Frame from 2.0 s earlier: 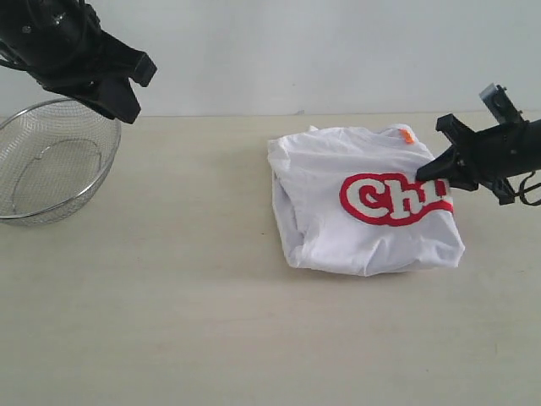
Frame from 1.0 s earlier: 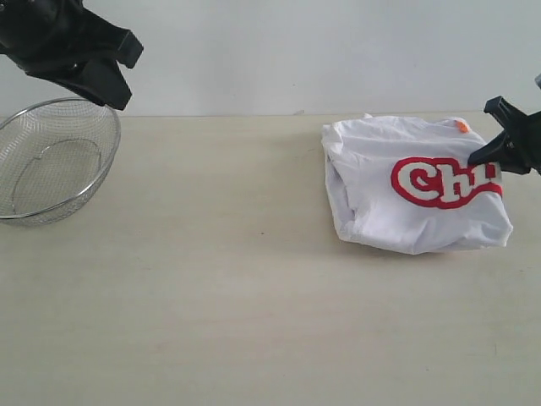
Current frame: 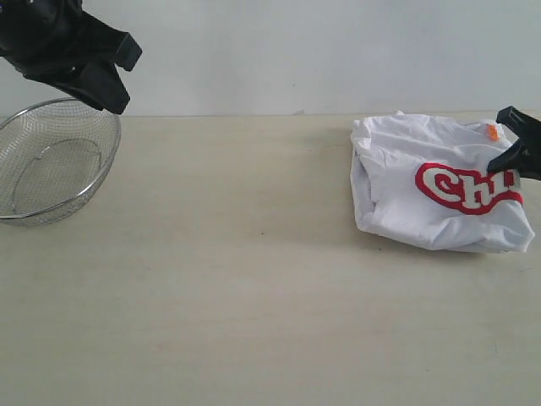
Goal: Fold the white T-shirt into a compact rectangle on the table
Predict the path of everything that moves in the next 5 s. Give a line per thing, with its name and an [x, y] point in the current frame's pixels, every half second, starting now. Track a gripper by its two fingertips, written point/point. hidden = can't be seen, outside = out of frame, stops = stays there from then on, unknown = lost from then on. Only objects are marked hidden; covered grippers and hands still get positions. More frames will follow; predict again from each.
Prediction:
robot's left gripper: [109, 104]/[126, 107] [109, 105]/[125, 108] [103, 100]/[120, 104] [89, 78]/[106, 81] [67, 7]/[85, 8] [17, 64]/[21, 64] outside/[1, 99] outside/[2, 101] outside outside outside
robot's right gripper: [490, 170]/[491, 170] [478, 156]/[507, 179] [492, 166]/[526, 190] outside [459, 207]/[459, 207] [366, 234]/[366, 234] [348, 259]/[348, 259] stops

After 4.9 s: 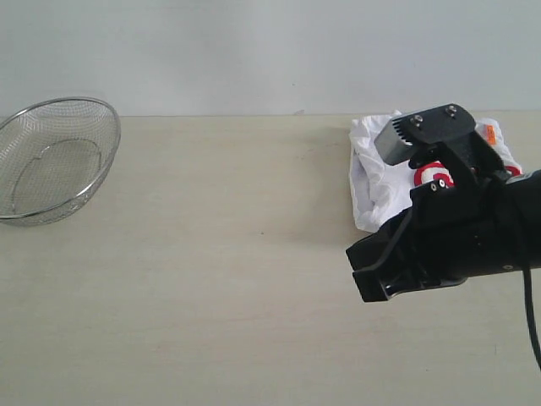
robot's right gripper: [349, 257]/[349, 257] [349, 257]/[349, 257] [349, 257]/[349, 257] [349, 257]/[349, 257] [370, 196]/[370, 196] [538, 9]/[538, 9] [532, 255]/[532, 255] [539, 295]/[539, 295] outside outside outside

